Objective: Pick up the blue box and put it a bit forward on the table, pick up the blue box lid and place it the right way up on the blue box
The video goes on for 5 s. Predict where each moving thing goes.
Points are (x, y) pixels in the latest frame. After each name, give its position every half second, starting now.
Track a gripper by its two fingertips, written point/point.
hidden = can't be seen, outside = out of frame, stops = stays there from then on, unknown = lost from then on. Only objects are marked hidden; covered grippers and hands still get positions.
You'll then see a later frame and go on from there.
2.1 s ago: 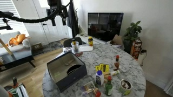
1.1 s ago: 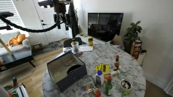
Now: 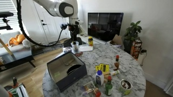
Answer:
blue box: (67, 71) (67, 71) (67, 71) (67, 71) (67, 71) (67, 72) (68, 74) (67, 72) (63, 67) (69, 61) (76, 55)
black oval case: (74, 70) (74, 70) (74, 70) (74, 70) (74, 70) (75, 70) (79, 72) (77, 71) (69, 71) (75, 66) (80, 60)
gripper: (75, 44)/(73, 41) (75, 51)/(74, 47) (76, 57)/(78, 52) (77, 59)/(80, 55) (78, 61)/(81, 57) (79, 60)/(80, 60) (79, 60)/(80, 60) (78, 58)/(78, 58) (75, 52)/(75, 52) (77, 45)/(77, 44) (85, 38)/(85, 38)

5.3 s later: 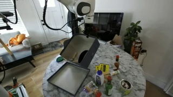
blue box: (81, 51) (84, 49) (87, 49) (91, 51) (95, 53) (96, 54) (96, 54) stops
black oval case: (84, 57) (87, 55) (90, 55) (95, 57) (98, 58) stops
gripper: (88, 38)/(88, 38) (89, 38)/(89, 38) (95, 36)/(95, 36) (98, 41)/(98, 41) (99, 41)/(102, 40) (99, 38)/(103, 35) (90, 44)/(94, 41) (87, 47)/(91, 44) (84, 53)/(88, 50) (79, 61)/(83, 58) (78, 65)/(82, 61)

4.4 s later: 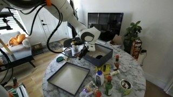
blue box lid: (69, 78) (69, 78) (69, 78) (69, 78) (69, 77) (70, 72) (70, 67) (71, 63) (79, 50) (87, 37) (90, 35)
gripper: (80, 60)/(84, 57) (78, 64)/(82, 60) (78, 68)/(81, 65) (80, 68)/(81, 67) (80, 67)/(80, 66) (78, 62)/(78, 62) (77, 51)/(77, 51) (77, 49)/(78, 49) (82, 36)/(82, 36) (89, 23)/(89, 23) (92, 18)/(92, 18)

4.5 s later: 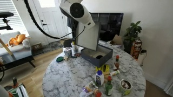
blue box lid: (88, 36) (90, 35) (93, 34) (95, 33) (98, 35) (100, 37) (100, 39) (101, 40) (101, 41) (100, 41) (99, 43)
gripper: (89, 22)/(89, 22) (92, 18)/(92, 18) (93, 18)/(93, 18) (95, 22)/(95, 22) (98, 26)/(98, 25) (100, 26)/(100, 25) (100, 29)/(100, 28) (102, 29)/(101, 29) (101, 31)/(101, 31) (100, 31)/(100, 31) (100, 35)/(99, 31)

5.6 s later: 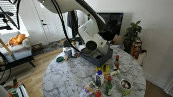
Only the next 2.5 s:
blue box lid: (98, 46) (97, 49) (95, 50) stops
gripper: (99, 39)/(97, 31) (96, 43)/(94, 34) (92, 47)/(92, 38) (92, 48)/(93, 40) (91, 45)/(93, 36) (89, 41)/(91, 33)

